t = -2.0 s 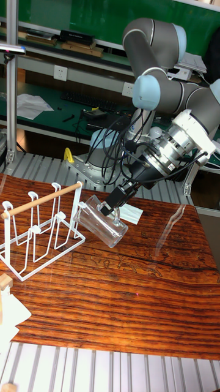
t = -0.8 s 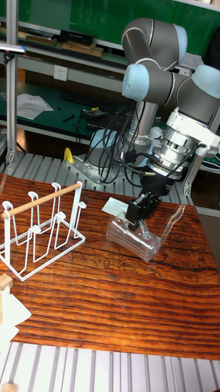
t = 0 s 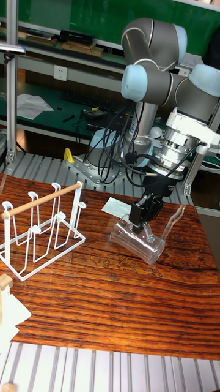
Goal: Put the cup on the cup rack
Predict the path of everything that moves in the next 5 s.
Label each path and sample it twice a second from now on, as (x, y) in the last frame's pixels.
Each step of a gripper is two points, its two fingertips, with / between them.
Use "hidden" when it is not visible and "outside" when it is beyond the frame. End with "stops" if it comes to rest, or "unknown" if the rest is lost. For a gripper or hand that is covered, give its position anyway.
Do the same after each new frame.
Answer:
clear glass mug with handle: (137, 240) (138, 233) (139, 226) (140, 223) (138, 237) (136, 252) (135, 258) (134, 259) (134, 260) stops
black two-finger gripper: (136, 232)/(140, 229) (137, 224)/(141, 222) (137, 216)/(141, 214) (138, 213)/(142, 210) (138, 228)/(142, 226) (138, 244)/(143, 241) (138, 250)/(142, 248) (137, 252)/(142, 249) (137, 253)/(141, 250) (136, 254)/(141, 251) (135, 255)/(141, 251)

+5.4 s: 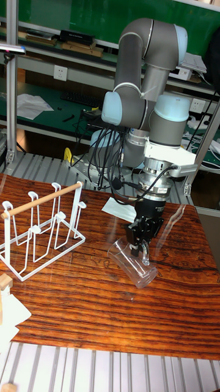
black two-finger gripper: (134, 255)/(142, 251) (137, 255)/(144, 250) (137, 254)/(144, 249) (136, 253)/(143, 248) (136, 253)/(143, 248) (136, 253)/(143, 248) (137, 251)/(144, 246) (139, 249)/(145, 245) (141, 248)/(145, 245) stops

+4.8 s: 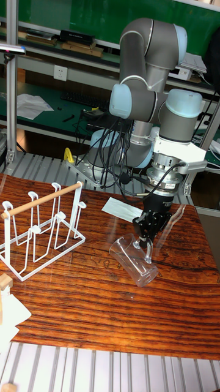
clear glass mug with handle: (134, 259) (131, 260) (128, 260) (126, 261) (117, 257) (108, 254) (105, 251) (108, 253) (109, 252) (109, 250) (109, 249)
black two-finger gripper: (143, 248)/(147, 245) (141, 247)/(145, 244) (138, 246)/(143, 243) (136, 245)/(141, 242) (129, 241)/(134, 239) (122, 237)/(126, 235) (120, 234)/(124, 232) (123, 234)/(129, 234) (123, 234)/(128, 233) stops

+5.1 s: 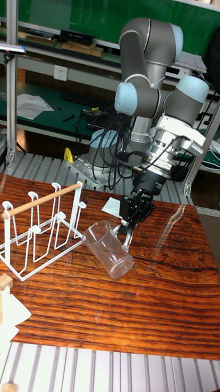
clear glass mug with handle: (109, 249) (110, 246) (112, 244) (110, 245) (106, 249) (101, 252) (98, 251) (94, 248) (92, 245) (90, 242) (93, 241)
black two-finger gripper: (122, 233)/(127, 232) (123, 232)/(128, 231) (124, 231)/(129, 229) (123, 231)/(128, 230) (120, 233)/(124, 232) (117, 235)/(121, 234) (114, 233)/(119, 233) (111, 230)/(115, 230) (108, 227)/(113, 227) (107, 224)/(111, 224) (109, 223)/(113, 224)

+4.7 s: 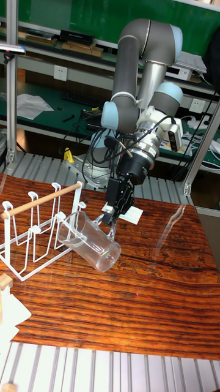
clear glass mug with handle: (90, 240) (96, 242) (104, 244) (111, 245) (110, 245) (109, 245) (109, 246) (108, 247) (108, 248) (106, 243) (102, 234)
black two-finger gripper: (106, 223)/(111, 223) (111, 223)/(116, 224) (118, 224)/(123, 225) (123, 224)/(128, 226) (122, 224)/(128, 226) (121, 224)/(127, 226) (120, 225)/(126, 227) (120, 226)/(126, 228) (120, 228)/(126, 229) (117, 223)/(124, 224) (113, 214)/(119, 215)

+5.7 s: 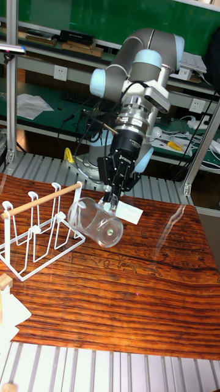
clear glass mug with handle: (96, 221) (93, 217) (89, 218) (85, 220) (81, 221) (79, 221) (78, 221) (77, 222) (75, 223) (73, 225) (72, 224)
black two-finger gripper: (106, 202)/(113, 203) (102, 198)/(109, 199) (99, 198)/(105, 200) (95, 200)/(101, 201) (91, 201)/(98, 202) (88, 200)/(95, 202) (87, 200)/(94, 202) (86, 202)/(93, 204) (83, 203)/(91, 205) (81, 204)/(88, 206) (81, 203)/(89, 205)

